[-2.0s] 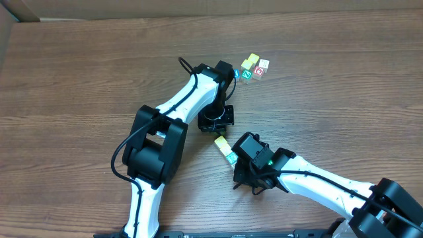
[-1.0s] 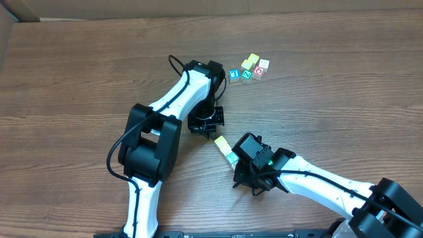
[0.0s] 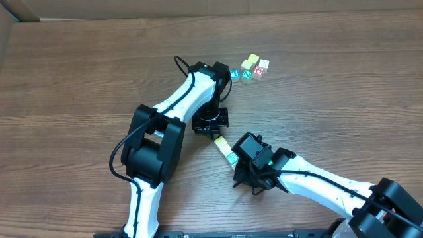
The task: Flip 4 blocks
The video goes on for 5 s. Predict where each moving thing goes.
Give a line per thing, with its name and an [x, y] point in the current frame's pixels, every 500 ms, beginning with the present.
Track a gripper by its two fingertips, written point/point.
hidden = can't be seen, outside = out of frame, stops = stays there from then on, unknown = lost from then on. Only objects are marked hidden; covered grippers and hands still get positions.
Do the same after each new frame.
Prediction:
robot's left gripper: [214, 138]/[214, 138] [215, 138]/[215, 138] [217, 135]/[218, 135] [219, 135]/[219, 135] [220, 133]/[220, 133] [211, 122]/[211, 122] [146, 101]/[146, 101] [113, 116]/[141, 97] [113, 99]/[139, 81] [113, 91]/[138, 73] [113, 91]/[138, 73]
robot's right gripper: [243, 177]/[243, 177] [242, 176]/[242, 176] [242, 176]/[242, 176] [241, 176]/[241, 176] [241, 175]/[241, 175] [247, 183]/[249, 184] [232, 144]/[244, 144] [206, 142]/[210, 141] [202, 147]/[202, 147] [210, 142]/[210, 142] [215, 143]/[215, 143]

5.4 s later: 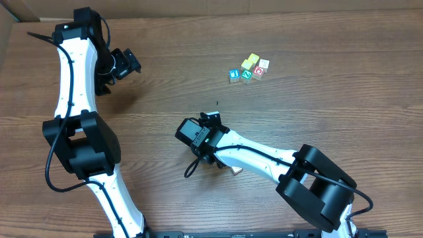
robot's right gripper: [218, 146]/[218, 146] [221, 144]/[221, 144] [224, 142]/[224, 142] [214, 138]/[214, 138] [222, 132]/[222, 132] [221, 134]/[221, 134] [239, 105]/[239, 105] [229, 118]/[229, 118] [235, 127]/[235, 127] [235, 113]/[235, 113] [212, 129]/[212, 129]

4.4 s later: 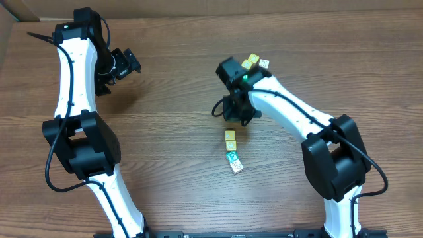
robot's right gripper: [237, 117]/[237, 117] [215, 127]/[215, 127] [211, 131]/[211, 131] [219, 133]/[219, 133] [222, 135]/[222, 135] [224, 136]/[224, 136] [225, 136]/[225, 136] [217, 139]/[217, 139] [223, 162]/[223, 162] [223, 156]/[223, 156] [224, 155]/[224, 155]

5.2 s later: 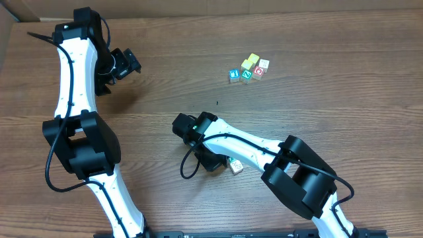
robot's right gripper: [222, 158]/[222, 158] [227, 158]/[227, 158] [214, 163]/[214, 163] [222, 146]/[243, 139] [226, 153]/[242, 150] [228, 155]/[240, 153] stops

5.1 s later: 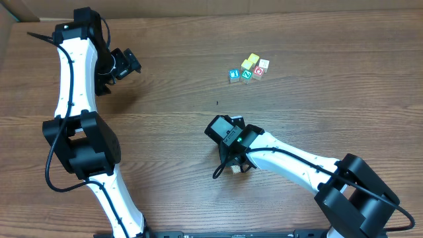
robot's right gripper: [230, 155]/[241, 152] [228, 153]/[240, 151] [231, 155]/[242, 153] [230, 155]/[240, 153] [226, 155]/[243, 151] [226, 159]/[245, 155] [234, 166]/[246, 163] [230, 165]/[246, 162] [235, 168]/[246, 165] [233, 168]/[243, 166] [229, 168]/[243, 165]

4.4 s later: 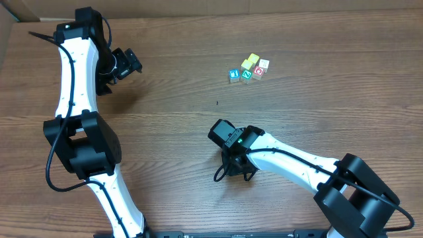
robot's right gripper: [234, 168]/[244, 166] [231, 168]/[241, 166] [228, 166]/[244, 163] [245, 166]/[245, 166] [240, 188]/[240, 188] [238, 182]/[238, 182] [242, 172]/[242, 172] [250, 183]/[250, 183] [245, 182]/[245, 182] [242, 180]/[242, 180] [240, 177]/[240, 177]

